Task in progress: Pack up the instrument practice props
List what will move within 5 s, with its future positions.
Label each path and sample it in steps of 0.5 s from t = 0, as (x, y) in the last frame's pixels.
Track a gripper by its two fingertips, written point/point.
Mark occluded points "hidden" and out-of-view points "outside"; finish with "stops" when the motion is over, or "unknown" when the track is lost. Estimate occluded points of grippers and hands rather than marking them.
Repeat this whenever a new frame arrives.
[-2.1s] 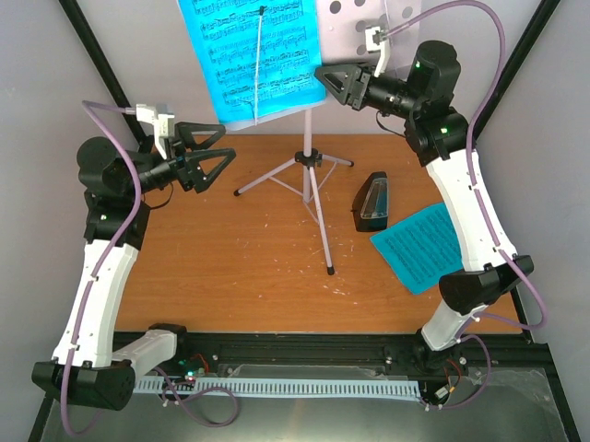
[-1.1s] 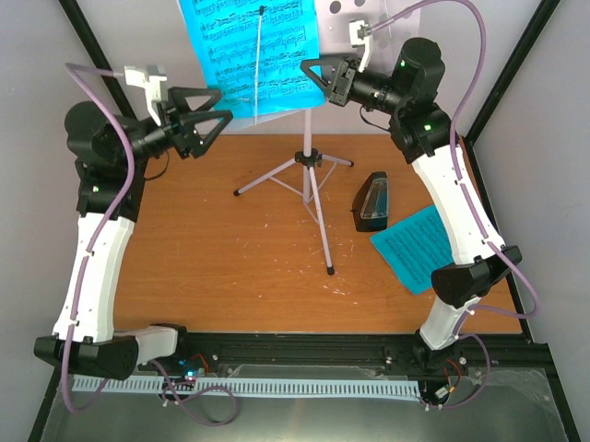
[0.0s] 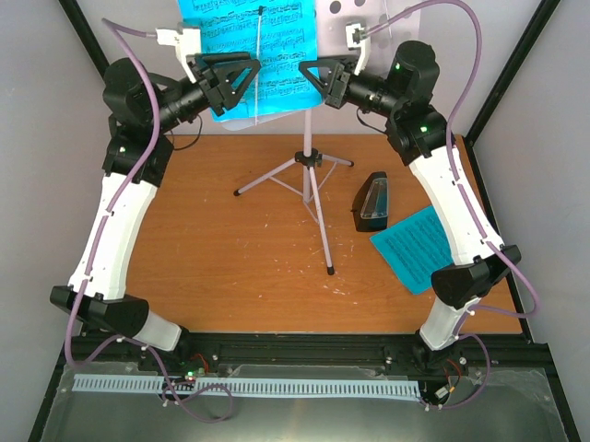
blue sheet music page: (251, 52) (252, 52) (253, 52) (265, 52) (286, 50) (339, 51) (417, 56) (431, 103) (396, 193) (389, 218) (402, 221)
robot's left gripper: (249, 57)/(258, 64) (256, 61)/(266, 66) (261, 60)/(266, 63) (264, 62)/(265, 62) (269, 64)/(269, 65) (265, 63)/(266, 64) (262, 61)/(267, 65) (256, 81)/(270, 96) (254, 148)/(267, 169) (252, 176)/(267, 192) (255, 181)/(270, 193)
robot's right gripper: (300, 67)/(301, 66) (302, 66)/(302, 66) (302, 65)/(302, 65) (307, 67)/(307, 67) (332, 61)/(333, 61) (364, 71)/(365, 71) (434, 92)/(435, 92) (442, 164)/(443, 164) (408, 234)/(408, 234) (414, 245)/(415, 246) (434, 238)/(435, 239)

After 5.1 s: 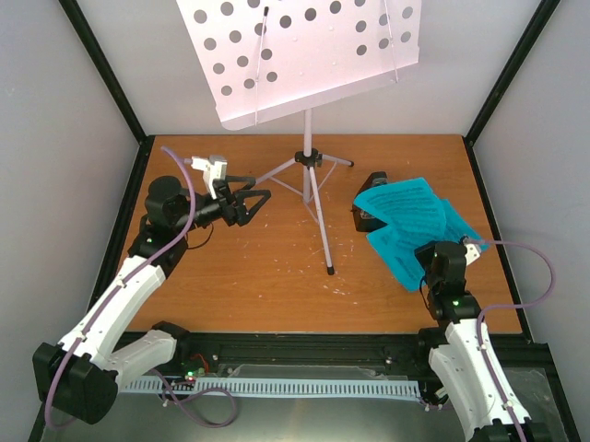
blue sheet music page: (406, 222) (420, 223) (439, 236) (446, 246) stops
pink perforated tripod music stand: (301, 75) (301, 75) (301, 75) (301, 75) (301, 75) (301, 75) (301, 75) (298, 76) (285, 84) (270, 93) (269, 93)
robot's left gripper: (255, 181)/(270, 194) (257, 182)/(272, 194) (258, 184)/(272, 196) (258, 186)/(273, 197) (250, 202)/(269, 200) (257, 224)/(272, 214) (310, 205)/(323, 201) (319, 198)/(325, 197) (299, 212)/(302, 212) (285, 232)/(290, 236) (268, 211)/(287, 224)
robot's right gripper: (433, 242)/(433, 243) (434, 253)/(434, 254) (436, 264)/(436, 264) (438, 258)/(438, 258) (456, 242)/(464, 268) (428, 216)/(450, 237) (406, 205)/(430, 219) (404, 205)/(429, 218) (402, 205)/(427, 218) (392, 205)/(416, 215) (354, 205)/(370, 208)

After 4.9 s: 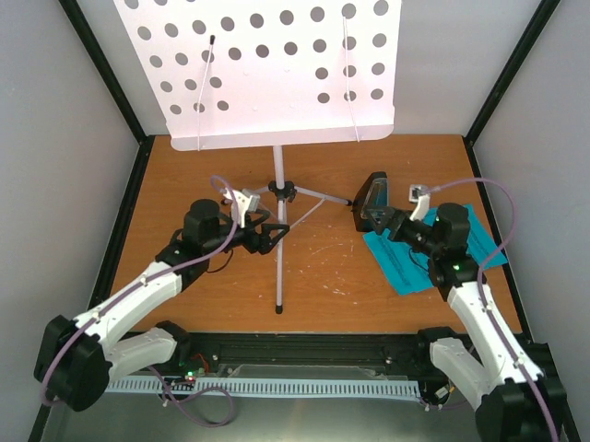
robot's left gripper: (270, 214)/(289, 228) (253, 208)/(271, 215) (262, 218)/(274, 222) (271, 220)/(280, 222) (276, 224)/(283, 225) (282, 227)/(287, 228) (286, 227)/(289, 228) (278, 221)/(289, 224) (265, 213)/(280, 218) (264, 215)/(280, 220) (268, 221)/(283, 226)
robot's right gripper: (365, 207)/(382, 210) (304, 200)/(314, 201) (291, 197)/(297, 197) (290, 197)/(292, 196) (290, 198)/(292, 197) (292, 199)/(294, 196) (291, 208)/(299, 191) (289, 213)/(309, 199) (299, 187)/(305, 201) (291, 177)/(292, 196) (293, 180)/(294, 197)

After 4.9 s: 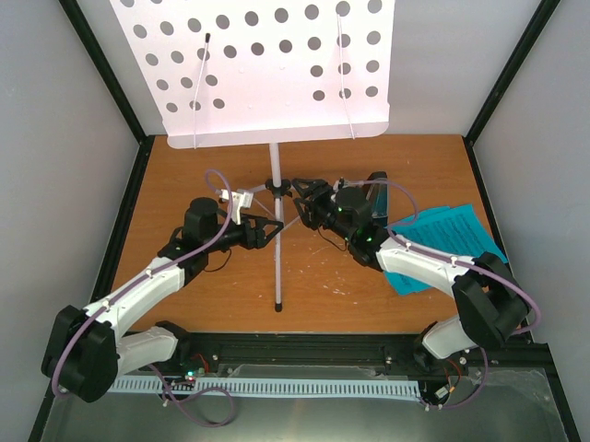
robot's left gripper: (268, 221)/(283, 225) (268, 222)/(283, 226) (268, 222)/(282, 226) (270, 224)/(284, 229) (279, 229)/(285, 230) (287, 233)/(289, 234) (287, 233)/(289, 234) (275, 229)/(288, 232) (272, 226)/(287, 229) stops
robot's right gripper: (293, 180)/(294, 198) (288, 184)/(288, 198) (288, 189)/(288, 192) (288, 189)/(288, 192) (288, 190)/(289, 191) (291, 197)/(294, 196) (294, 203)/(298, 193) (304, 211)/(334, 185) (310, 182)/(316, 199) (296, 177)/(295, 199) (290, 186)/(290, 200)

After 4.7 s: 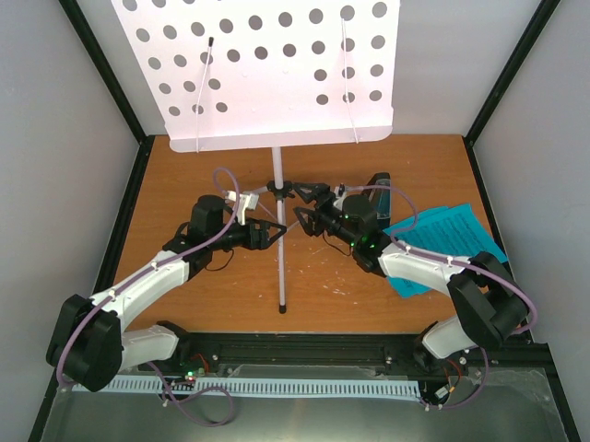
pink perforated tripod music stand: (268, 94) (268, 94) (268, 94) (277, 97) (283, 97) stops
robot's left gripper: (270, 226)/(285, 229) (269, 225)/(285, 229) (270, 226)/(283, 228) (278, 227)/(286, 229) (285, 228)/(289, 229) (282, 226)/(287, 227) (273, 225)/(287, 228) (264, 218)/(284, 223) (264, 221)/(284, 226) (264, 221)/(285, 226) (270, 220)/(287, 227)
robot's right gripper: (294, 185)/(294, 207) (289, 193)/(289, 196) (290, 193)/(290, 196) (295, 195)/(297, 196) (298, 199)/(301, 197) (302, 199)/(305, 192) (309, 206)/(328, 197) (297, 200)/(307, 214) (299, 184)/(302, 199) (302, 191)/(302, 194) (335, 176)/(341, 188)

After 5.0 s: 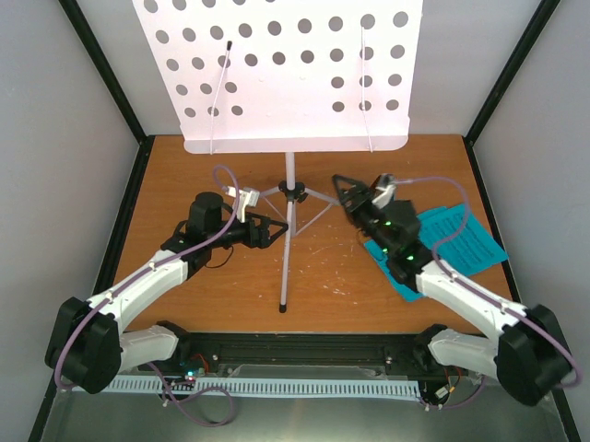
pink perforated tripod music stand: (286, 98) (286, 98) (286, 98) (286, 98) (283, 96) (275, 98) (268, 96) (286, 120) (288, 150) (289, 174) (290, 184)
robot's left gripper: (270, 220)/(287, 227) (276, 221)/(287, 226) (279, 225)/(289, 228) (286, 224)/(294, 227) (293, 224)/(294, 225) (285, 221)/(286, 223) (283, 220)/(285, 222) (285, 231)/(287, 232) (289, 248)/(291, 247) (290, 253)/(292, 252) (290, 256)/(293, 254)
robot's right gripper: (333, 176)/(339, 189) (309, 146)/(315, 138) (289, 150)/(292, 135) (282, 148)/(285, 137) (282, 145)/(283, 138) (272, 158)/(274, 151) (268, 163)/(271, 158) (274, 172)/(278, 170) (281, 195)/(286, 196) (282, 206)/(287, 206) (285, 212)/(290, 213)

